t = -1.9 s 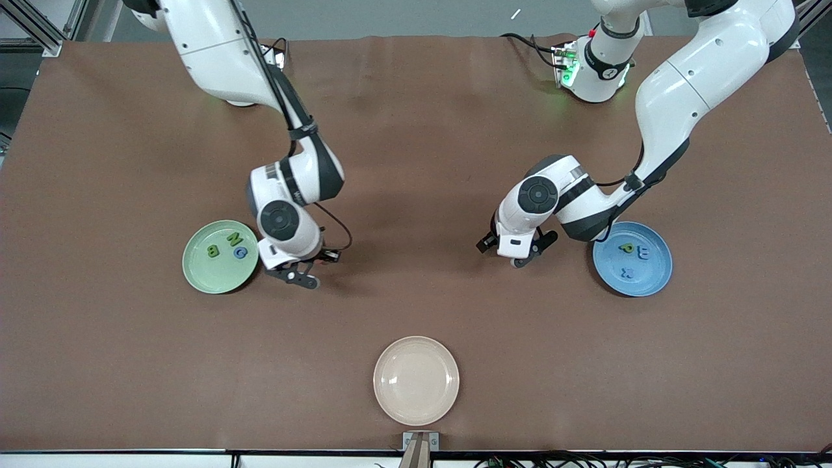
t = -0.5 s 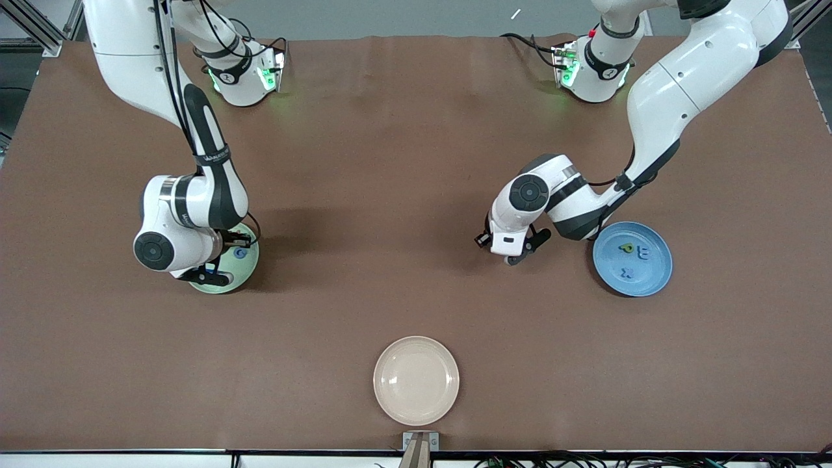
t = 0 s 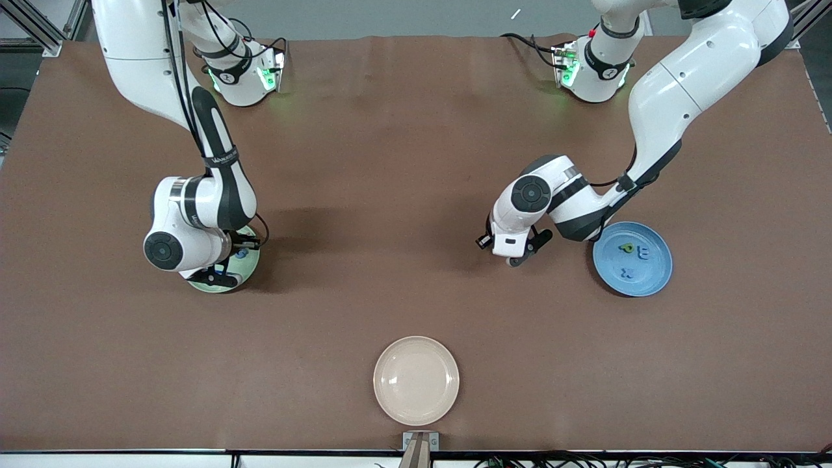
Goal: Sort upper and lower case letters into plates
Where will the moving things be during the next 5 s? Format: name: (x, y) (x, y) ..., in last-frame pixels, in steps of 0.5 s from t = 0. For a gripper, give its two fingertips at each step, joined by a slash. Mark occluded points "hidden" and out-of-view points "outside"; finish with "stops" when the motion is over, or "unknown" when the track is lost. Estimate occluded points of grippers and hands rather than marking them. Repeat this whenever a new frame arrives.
robot's left gripper: (487, 242)/(498, 232) (488, 241)/(497, 234) (488, 241)/(495, 235) (499, 238)/(506, 233) (552, 242)/(561, 236) (604, 245)/(612, 241) (611, 248)/(619, 245) (613, 251)/(622, 247) (605, 254)/(631, 245) (606, 255)/(638, 245) (622, 252)/(658, 245)
robot's right gripper: (241, 237)/(254, 239) (231, 237)/(260, 241) (217, 240)/(251, 245) (190, 256)/(230, 259) (110, 246)/(152, 246) (48, 230)/(93, 231) (30, 227)/(78, 227) (21, 220)/(70, 220) (22, 204)/(70, 205) (11, 201)/(59, 201) (11, 200)/(57, 199)

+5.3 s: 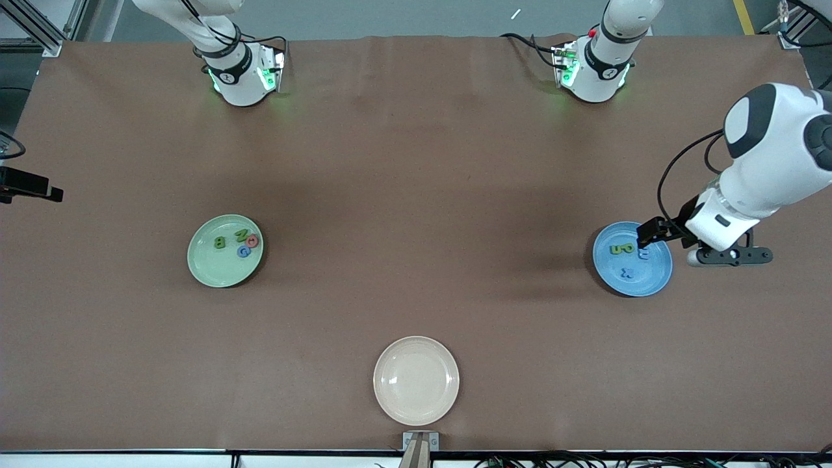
robot's left gripper: (641, 245)/(682, 245) (697, 243)/(745, 243) (741, 222)/(791, 218) (739, 214)/(791, 209) (785, 214)/outside (786, 216)/outside (783, 218)/outside (781, 219)/outside (771, 227)/(830, 224) (767, 220)/(828, 216) (766, 220)/(826, 216)
robot's right gripper: (15, 199)/(61, 197) (16, 196)/(63, 194) (34, 177)/(81, 171) (41, 155)/(88, 148) (31, 146)/(81, 140) (25, 150)/(79, 144) (24, 154)/(78, 148) (37, 154)/(88, 147) (35, 149)/(87, 146) (37, 150)/(91, 146) (28, 148)/(81, 146)

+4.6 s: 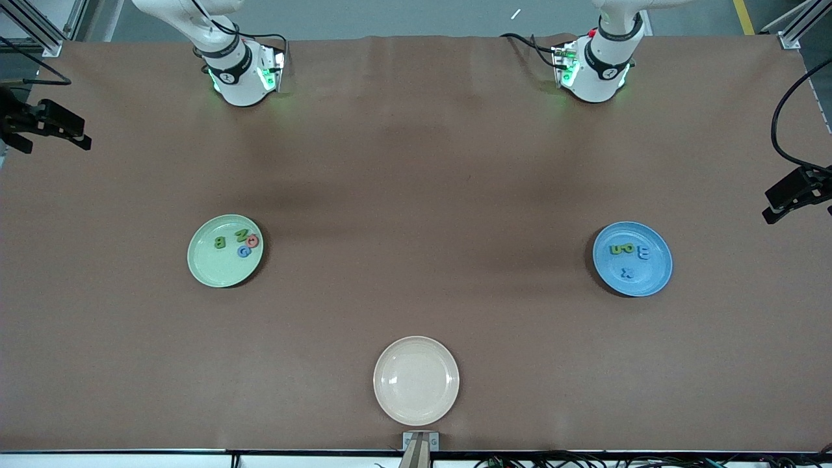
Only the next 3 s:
robot's left gripper: (768, 220)/(829, 216) (766, 220)/(826, 216) (767, 219)/(828, 215) (762, 207)/(821, 203) (750, 193)/(808, 190) (743, 183)/(801, 181) (739, 177)/(796, 174)

